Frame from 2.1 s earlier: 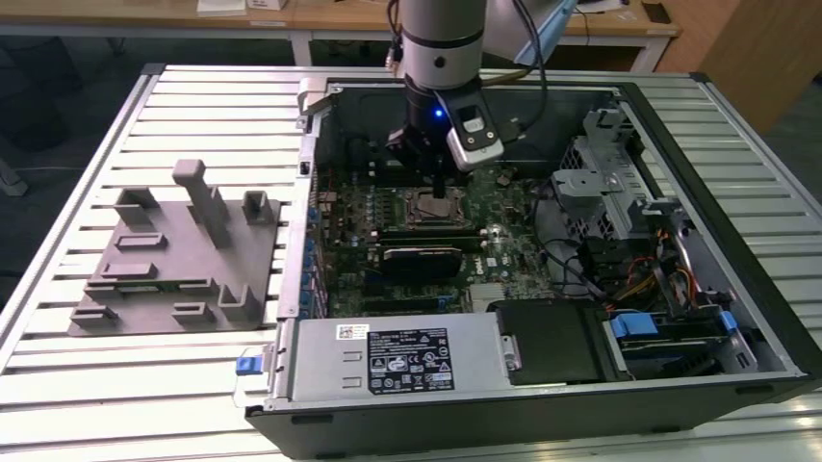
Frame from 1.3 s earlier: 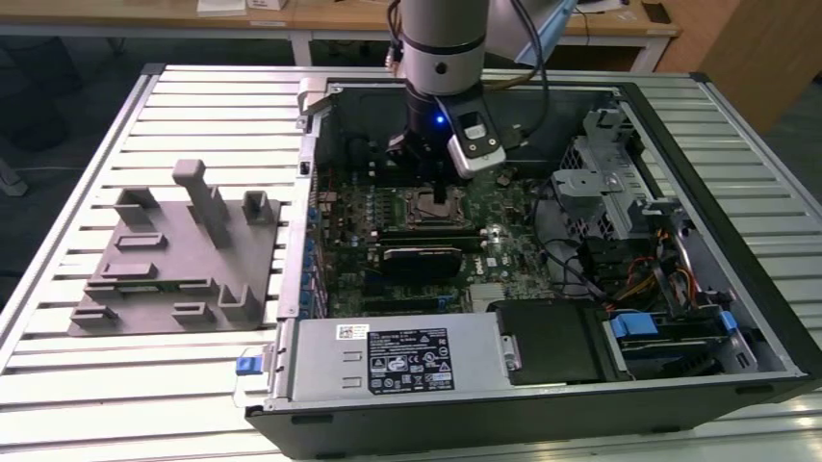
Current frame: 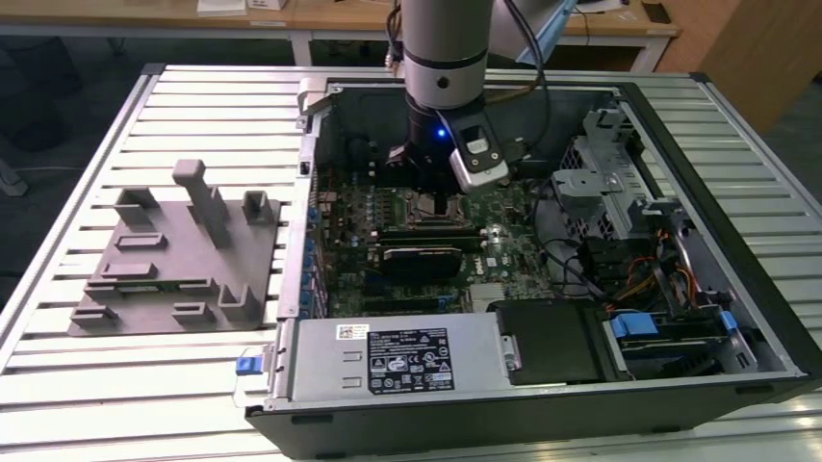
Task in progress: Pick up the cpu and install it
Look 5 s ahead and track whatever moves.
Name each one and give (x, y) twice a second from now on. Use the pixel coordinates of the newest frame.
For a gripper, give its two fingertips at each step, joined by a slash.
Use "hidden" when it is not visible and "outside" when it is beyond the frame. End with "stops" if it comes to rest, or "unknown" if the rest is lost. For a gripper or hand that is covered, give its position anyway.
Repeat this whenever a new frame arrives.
gripper: (441, 210)/(440, 210) (441, 211)/(440, 211) (439, 213)/(438, 213) (436, 215)/(435, 215) (433, 216)/(433, 216) (432, 217)/(432, 217) (430, 218)/(429, 218) (423, 221)/(423, 221) stops

